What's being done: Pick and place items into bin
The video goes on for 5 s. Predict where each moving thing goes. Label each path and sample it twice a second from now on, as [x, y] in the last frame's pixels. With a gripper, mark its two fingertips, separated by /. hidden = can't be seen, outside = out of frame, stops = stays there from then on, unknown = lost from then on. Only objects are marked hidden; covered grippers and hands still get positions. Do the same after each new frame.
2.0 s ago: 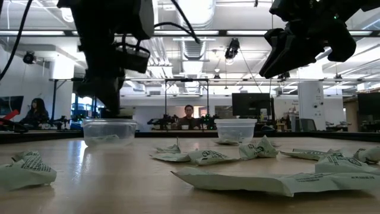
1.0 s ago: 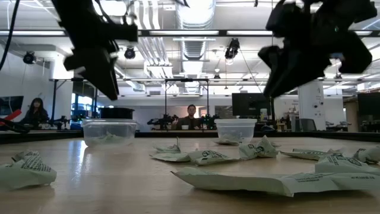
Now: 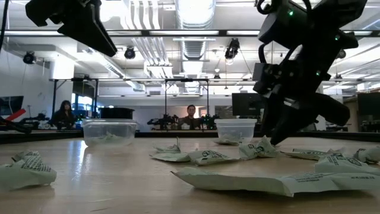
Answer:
small pale green packet: [269, 145] [269, 145] [272, 145] [270, 127] [241, 96] [238, 117] [235, 131] stops
robot's left gripper: [116, 51]/[115, 53] [116, 51]/[114, 54] [116, 51]/[115, 54] [116, 51]/[115, 54] [127, 43]/[127, 46] [129, 49]/[127, 53] [128, 53]/[126, 56] [134, 106]/[128, 113] [155, 130]/[152, 135] [159, 145]/[155, 151] [165, 135]/[161, 139]
robot's right gripper: [272, 143]/[263, 136] [273, 152]/[265, 147] [272, 151]/[271, 150] [269, 128]/[269, 128] [241, 97]/[241, 97] [237, 112]/[237, 112] [236, 108]/[235, 105] [246, 79]/[243, 77] [264, 70]/[257, 69] [265, 67]/[259, 66] [265, 67]/[260, 66]

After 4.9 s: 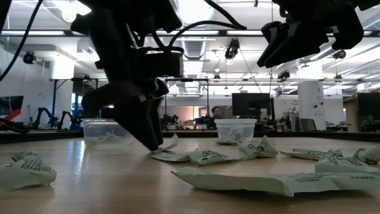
curled pale green packet: [167, 145] [166, 145] [165, 146] [163, 146] [160, 147] [158, 146] [154, 146] [151, 145] [150, 145] [152, 144] [156, 142]
robot's left gripper: [160, 145]/[156, 150] [170, 137]/[163, 141] [180, 138]/[172, 142] [182, 152]/[174, 159] [179, 150]/[175, 154] [173, 147]/[168, 151] [167, 147]/[163, 151] [165, 143]/[160, 147] [158, 145]/[149, 151] [157, 146]/[151, 150] [156, 147]/[155, 147]
robot's right gripper: [265, 66]/[259, 66] [266, 67]/[260, 67] [266, 68]/[261, 67] [266, 69]/[262, 68] [267, 70]/[263, 70] [267, 71]/[263, 71] stops

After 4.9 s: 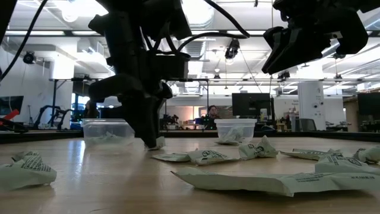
curled pale green packet: [155, 143] [160, 136] [140, 100] [122, 119] [110, 133] [109, 139] stops
robot's left gripper: [156, 146]/[154, 148] [155, 140]/[155, 140] [135, 103]/[135, 103] [120, 109]/[120, 109] [118, 106]/[116, 111] [105, 95]/[102, 99] [98, 88]/[94, 92] [100, 87]/[97, 92] stops
robot's right gripper: [268, 73]/[264, 72] [268, 73]/[265, 73] [269, 75]/[266, 75] [269, 75]/[266, 75] [270, 76]/[266, 75] [272, 113]/[268, 111] [309, 131]/[295, 128] [261, 128]/[254, 119] [234, 139]/[232, 133] [234, 144]/[232, 139] [234, 144]/[233, 141]

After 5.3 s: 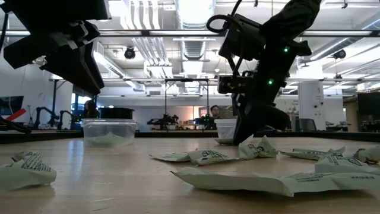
flat pale green packet: [228, 141] [225, 134] [231, 100] [237, 122] [237, 126] [236, 130] stops
crumpled printed green packet: [23, 172] [23, 172] [23, 172] [23, 172] [23, 172] [23, 172] [23, 172] [19, 169] [20, 168] [49, 149] [84, 124]
robot's left gripper: [102, 87]/[98, 92] [101, 87]/[98, 92] [102, 87]/[99, 92] [102, 87]/[99, 92] [95, 91]/[90, 95] [54, 65]/[24, 63] [40, 122]/outside [44, 165]/[2, 177] [29, 167]/[17, 170] [78, 111]/[78, 111] [99, 89]/[99, 89]
robot's right gripper: [236, 144]/[236, 143] [234, 134]/[234, 134] [239, 101]/[239, 101] [242, 115]/[242, 115] [240, 101]/[240, 98] [254, 72]/[252, 71] [276, 67]/[269, 67] [275, 62]/[268, 63] [275, 63]/[268, 64] [278, 67]/[271, 68] [289, 78]/[279, 79]

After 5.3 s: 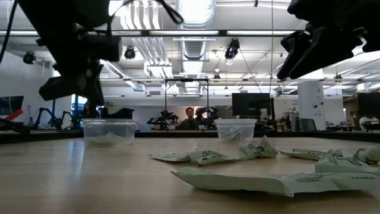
crumpled printed green packet: [104, 109] [114, 129] [118, 137] stops
crumpled printed green packet: [370, 156] [370, 156] [370, 156] [366, 155] [354, 152] [329, 142] [284, 111] [247, 103] [240, 117] [239, 130] [239, 131]
long printed green packet: [312, 154] [312, 154] [312, 154] [312, 154] [309, 154] [293, 153] [282, 152] stops
robot's left gripper: [102, 103]/[102, 103] [113, 107]/[111, 112] [118, 85]/[114, 89] [117, 81]/[113, 85] [118, 80]/[114, 84] [118, 77]/[114, 81] [118, 68]/[112, 70] [118, 67]/[112, 69] [117, 68]/[111, 71] [123, 69]/[114, 71] [163, 116]/[148, 124]
robot's right gripper: [290, 77]/[280, 78] [309, 79]/[294, 81] outside/[351, 113] outside/[359, 152] [361, 160]/[348, 156] [337, 145]/[337, 144] [282, 104]/[282, 104] [250, 106]/[250, 106] [245, 112]/[245, 112] [243, 108]/[243, 105] [252, 92]/[249, 91]

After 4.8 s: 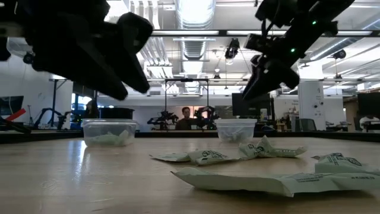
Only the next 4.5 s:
flat pale green packet: [172, 157] [172, 157] [172, 157] [172, 157] [176, 157] [181, 153] [179, 138] [173, 118] [159, 97] [135, 95]
robot's left gripper: [146, 90]/[129, 95] [179, 135]/[167, 140] [182, 133]/[172, 133] [182, 148]/[163, 151] [182, 166]/[161, 174] [176, 169]/[164, 174] [174, 163]/[170, 164] [167, 149]/[167, 149] [154, 99]/[154, 99] [117, 99]/[117, 99]
robot's right gripper: [245, 100]/[243, 97] [268, 80]/[260, 80] [306, 65]/[291, 68] [306, 63]/[293, 65] [306, 63]/[294, 65] [305, 64]/[295, 65] [304, 64]/[295, 66] [305, 66]/[297, 67] [307, 71]/[299, 72] [308, 72]/[299, 73]

